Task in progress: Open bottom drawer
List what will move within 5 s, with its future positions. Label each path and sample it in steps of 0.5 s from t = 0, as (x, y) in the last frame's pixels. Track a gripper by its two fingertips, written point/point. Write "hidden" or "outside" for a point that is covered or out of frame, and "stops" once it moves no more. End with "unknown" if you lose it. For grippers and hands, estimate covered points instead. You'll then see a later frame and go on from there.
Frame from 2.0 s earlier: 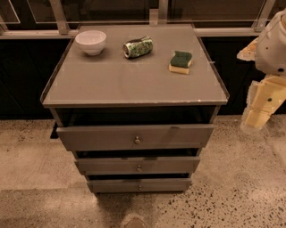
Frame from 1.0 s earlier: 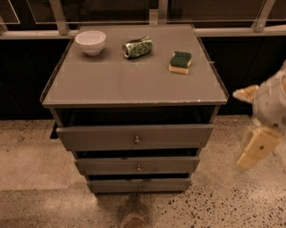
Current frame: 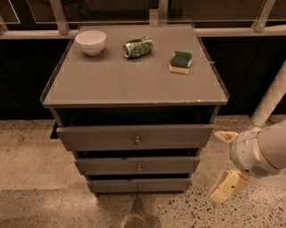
robot gripper with yellow fingers: (215, 134)/(214, 201) (208, 162)/(197, 221) (201, 177)/(186, 226) (196, 182)/(180, 226) (197, 181)/(176, 222) (198, 180)/(172, 217) (196, 183)/(169, 214) (187, 186)/(170, 207) (177, 192)/(175, 197) (174, 191)/(173, 194) (174, 188)/(172, 191)

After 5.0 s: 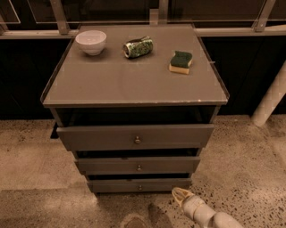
robot gripper with yellow fingers: (174, 188)/(172, 191) (176, 187)/(174, 189) (177, 183)/(174, 184) (177, 175)/(175, 176) (175, 171)/(172, 172) (172, 171)/(169, 173) (171, 172)/(168, 174) (169, 172)/(166, 174) (162, 172)/(160, 174) (162, 176)/(161, 178) (162, 177)/(160, 178)

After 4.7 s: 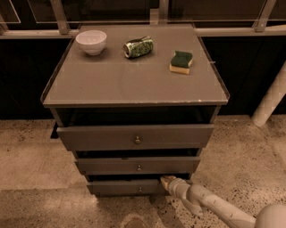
gray drawer with round knob: (139, 183) (139, 184) (139, 185) (139, 186) (139, 187) (139, 187) (139, 187) (139, 188) (139, 191) (139, 196) (139, 199)
robot gripper with yellow fingers: (162, 176)/(160, 178) (162, 177)/(160, 178) (162, 177)/(160, 179) (162, 177)/(160, 179) (162, 176)/(160, 179) (159, 175)/(158, 178) (157, 177)/(156, 179) (156, 179)/(154, 181) (156, 183)/(155, 185) (156, 189)/(155, 191) (157, 195)/(156, 197)

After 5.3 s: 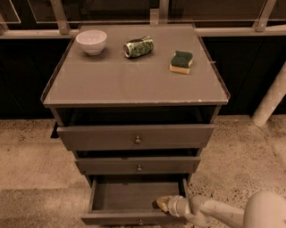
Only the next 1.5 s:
robot gripper with yellow fingers: (158, 199)/(156, 201) (161, 200)/(160, 202) (166, 200)/(164, 202) (176, 195)/(158, 210)

